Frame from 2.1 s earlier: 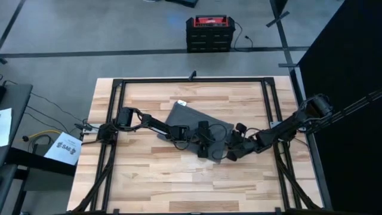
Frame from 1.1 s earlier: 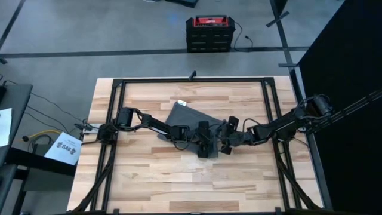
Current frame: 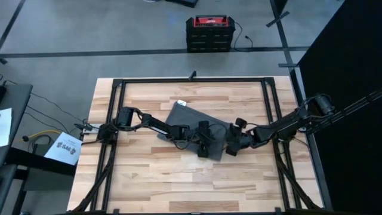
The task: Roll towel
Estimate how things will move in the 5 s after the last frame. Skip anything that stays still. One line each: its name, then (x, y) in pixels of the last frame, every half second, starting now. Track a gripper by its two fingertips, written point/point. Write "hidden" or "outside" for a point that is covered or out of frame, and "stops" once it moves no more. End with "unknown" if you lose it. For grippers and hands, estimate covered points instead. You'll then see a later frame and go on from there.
dark grey towel: (195, 131) (196, 131) (195, 131) (195, 131) (196, 131) (195, 131) (194, 130) (193, 130) (192, 129) (190, 128) (188, 127)
right gripper: (223, 141)/(226, 134) (224, 146)/(227, 137) (218, 142)/(220, 136) (219, 143)/(221, 137) (222, 145)/(224, 138) (220, 144)/(222, 138) (217, 141)/(218, 137) (215, 138)/(216, 134) (213, 135)/(214, 131) (211, 132)/(212, 129) (207, 129)/(208, 126)

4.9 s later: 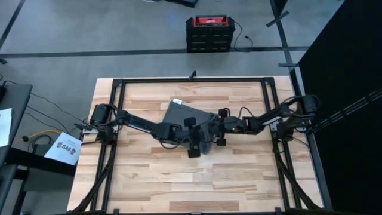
dark grey towel: (189, 127) (186, 124) (185, 123) (187, 126) (190, 129) (192, 131) stops
left gripper: (208, 139)/(208, 134) (210, 139)/(209, 135) (204, 139)/(201, 135) (203, 143)/(201, 139) (202, 147)/(202, 144) (202, 152)/(202, 148) (205, 145)/(205, 142) (208, 139)/(208, 135) (211, 133)/(211, 129) stops
right gripper: (209, 130)/(209, 127) (202, 127)/(202, 123) (204, 125)/(205, 121) (209, 126)/(210, 121) (214, 127)/(215, 121) (220, 128)/(221, 121) (221, 134)/(223, 126) (222, 140)/(225, 131) (224, 146)/(227, 137) (221, 139)/(223, 133) (217, 133)/(218, 130)

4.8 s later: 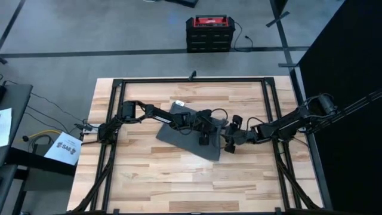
right gripper: (219, 135)/(220, 131) (215, 131)/(216, 128) (213, 131)/(213, 127) (215, 134)/(216, 130) (223, 135)/(225, 129) (227, 134)/(229, 128) (227, 133)/(229, 128) (227, 138)/(229, 133) (230, 145)/(232, 138) (227, 144)/(230, 138) (223, 142)/(226, 136)

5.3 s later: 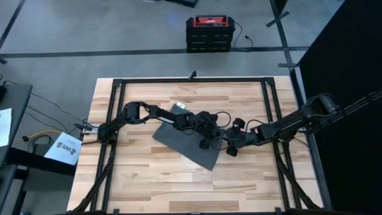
dark grey towel: (190, 136) (191, 136) (192, 136) (190, 135) (188, 134) (187, 133) (185, 133) (183, 133) (180, 132) (178, 130) (178, 127)
left gripper: (215, 137)/(216, 133) (215, 137)/(216, 133) (215, 137)/(216, 133) (212, 135)/(213, 131) (209, 133)/(210, 129) (203, 133)/(204, 129) (201, 135)/(202, 132) (200, 136)/(201, 132) (198, 134)/(199, 130) (198, 134)/(198, 130) (201, 145)/(202, 139)
right gripper: (221, 140)/(223, 134) (230, 145)/(233, 137) (225, 144)/(228, 136) (222, 142)/(224, 135) (220, 139)/(222, 134) (217, 136)/(219, 132) (213, 131)/(215, 127) (206, 129)/(207, 126) (201, 128)/(202, 125) (198, 127)/(199, 124) (199, 127)/(200, 123)

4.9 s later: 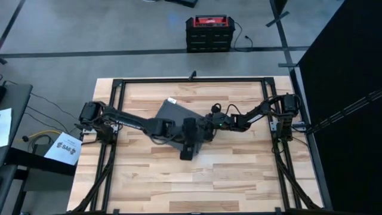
dark grey towel: (178, 127) (177, 126) (177, 125) (177, 125) (177, 125) (179, 126) (180, 129) (180, 132) stops
left gripper: (202, 143)/(203, 137) (197, 153)/(198, 146) (198, 155)/(198, 147) (195, 160)/(197, 150) (193, 157)/(195, 148) (191, 155)/(193, 151) (191, 155)/(193, 151) (190, 157)/(191, 153) (190, 158)/(191, 154) (189, 160)/(190, 156) (192, 156)/(192, 151)
right gripper: (199, 127)/(200, 123) (199, 127)/(200, 123) (199, 127)/(200, 123) (199, 126)/(200, 122) (199, 126)/(200, 122) (200, 126)/(200, 122) (199, 132)/(200, 128) (200, 124)/(201, 118) (203, 121)/(203, 115) (203, 121)/(204, 115) (202, 134)/(202, 128)

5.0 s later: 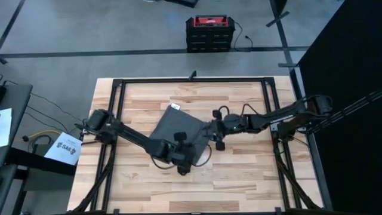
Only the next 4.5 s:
dark grey towel: (181, 134) (181, 134) (184, 133) (185, 136) (187, 139) (189, 141) stops
left gripper: (192, 156)/(192, 151) (186, 134)/(185, 128) (186, 125)/(183, 121) (185, 128)/(182, 124) (185, 130)/(182, 127) (184, 134)/(182, 130) (186, 135)/(183, 132) (189, 135)/(186, 132) stops
right gripper: (202, 134)/(202, 128) (193, 135)/(193, 129) (195, 129)/(198, 123) (200, 130)/(202, 125) (205, 131)/(207, 127) (207, 131)/(208, 127) (208, 132)/(209, 127) (209, 132)/(210, 128) (211, 131)/(212, 127) (212, 132)/(213, 127)

